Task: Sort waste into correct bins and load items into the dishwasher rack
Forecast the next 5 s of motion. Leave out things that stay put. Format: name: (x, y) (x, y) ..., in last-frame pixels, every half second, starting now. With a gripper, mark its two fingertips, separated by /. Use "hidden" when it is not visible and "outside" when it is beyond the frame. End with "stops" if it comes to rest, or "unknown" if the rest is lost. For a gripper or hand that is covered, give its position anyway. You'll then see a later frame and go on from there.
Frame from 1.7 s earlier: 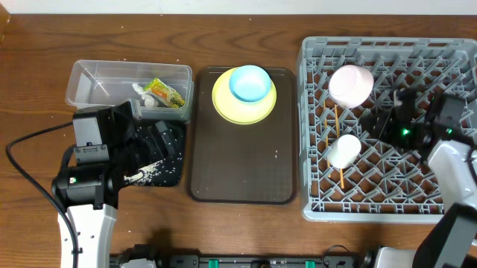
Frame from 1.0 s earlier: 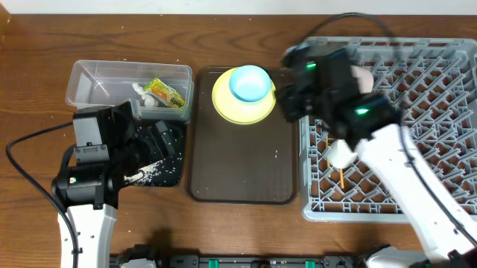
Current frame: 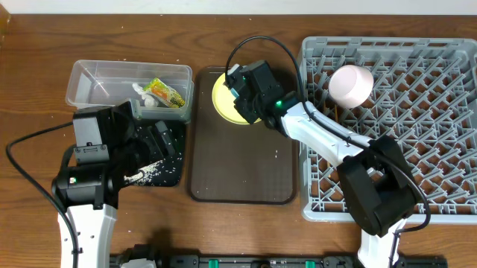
light blue bowl: (250, 83) (250, 83) (251, 83) (262, 82) (285, 75) (325, 100) (343, 114) (348, 121) (359, 129) (366, 134) (366, 134)
robot's right gripper: (240, 102)/(248, 93) (240, 107)/(249, 98) (242, 107)/(244, 105) (239, 97)/(239, 97) (283, 76)/(283, 76) (328, 100)/(328, 100) (355, 108)/(356, 109) (368, 111)/(368, 111) (368, 100)/(368, 100) (364, 103)/(364, 103) (365, 120)/(368, 121)

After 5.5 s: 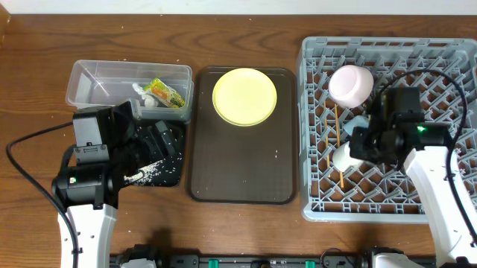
light blue bowl: (366, 134) (366, 134) (365, 133) hidden hidden hidden hidden hidden (379, 136) stops
white cup: (350, 155) (350, 155) (350, 155) (353, 156) (357, 159) (361, 161) (364, 161) stops
grey dishwasher rack: (394, 130) (394, 130) (394, 130) (396, 130) (399, 130) (403, 130) stops
pink bowl: (351, 86) (351, 86) (351, 86) (353, 86) (355, 88) (358, 89) stops
robot's right gripper: (352, 148)/(355, 149) (358, 144)/(361, 145) (358, 138)/(361, 139) (355, 142)/(358, 143) (353, 132)/(355, 132) (353, 140)/(356, 140) (356, 143)/(362, 145) (364, 149)/(392, 156) (360, 162)/(387, 169) (359, 157)/(387, 165) (359, 159)/(380, 166)

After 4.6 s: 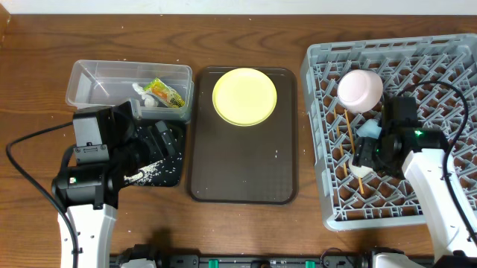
white cup: (365, 162) (367, 162) (373, 158) (369, 164) (370, 166) (370, 166) (367, 167) (367, 164) (366, 156) (365, 152) (356, 149)
robot's right gripper: (359, 158)/(387, 167) (361, 160)/(379, 166) (370, 153)/(388, 160) (364, 152)/(376, 156) (363, 154)/(382, 160) (360, 157)/(385, 165) (359, 161)/(382, 167) (364, 160)/(386, 165) (361, 150)/(383, 156) (361, 145)/(384, 151) (352, 144)/(375, 148)

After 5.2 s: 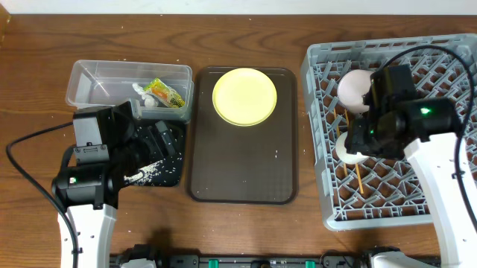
light blue bowl: hidden hidden hidden (381, 132) (381, 133) (379, 141) (378, 146) stops
yellow plate: (244, 97) (244, 97) (244, 97) (244, 97) (244, 97) (244, 97) (244, 97) (244, 97) (244, 97) (248, 96) (256, 91)
white cup: (353, 148) (350, 152) (348, 155) (345, 159) (344, 160) (344, 160) (344, 160) hidden hidden hidden hidden
robot's right gripper: (348, 144)/(370, 148) (344, 153)/(365, 156) (346, 144)/(372, 147) (352, 141)/(382, 144) (396, 116)/(401, 117) (383, 148)/(389, 149) (365, 99)/(374, 101) (263, 83)/(280, 77) (224, 110)/(237, 100) (230, 124)/(236, 119) (233, 120)/(233, 120)

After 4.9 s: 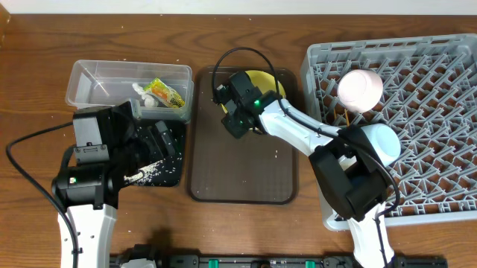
yellow plate: (253, 96) (268, 73) (297, 58) (326, 63) (324, 75) (323, 86) (323, 95) stops
robot's right gripper: (233, 121)/(233, 121) (227, 93)/(227, 93) (298, 51)/(298, 51) (326, 53)/(326, 53) (319, 66)/(319, 66) (329, 74)/(330, 74) (339, 80)/(362, 90) (345, 80)/(375, 91) stops

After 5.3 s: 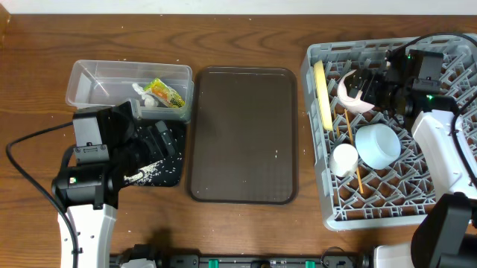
robot's left gripper: (152, 141)/(181, 130) (152, 141)/(181, 130) (152, 141)/(181, 130) (152, 141)/(181, 130) (152, 141)/(181, 130) (152, 141)/(181, 130) (152, 141)/(181, 130) (152, 141)/(181, 130) (151, 141)/(180, 131) (149, 168)/(182, 170) (142, 140)/(177, 147)
robot's right gripper: (346, 80)/(375, 91) (346, 80)/(375, 91) (348, 81)/(378, 93) (381, 78)/(428, 86) (385, 136)/(432, 140) (358, 144)/(397, 148) (352, 150)/(390, 153) stops

